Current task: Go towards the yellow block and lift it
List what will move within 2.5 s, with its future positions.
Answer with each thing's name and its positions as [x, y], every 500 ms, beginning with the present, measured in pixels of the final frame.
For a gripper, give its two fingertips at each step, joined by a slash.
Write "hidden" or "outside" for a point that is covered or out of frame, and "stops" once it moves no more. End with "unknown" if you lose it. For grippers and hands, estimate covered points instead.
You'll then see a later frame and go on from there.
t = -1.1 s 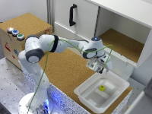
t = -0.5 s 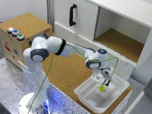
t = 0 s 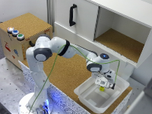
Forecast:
gripper: [108, 85]/[99, 82] [108, 84]/[99, 82] [107, 86]/[98, 84] [106, 88]/[97, 86] [106, 88]/[97, 86] [105, 88]/[99, 87]

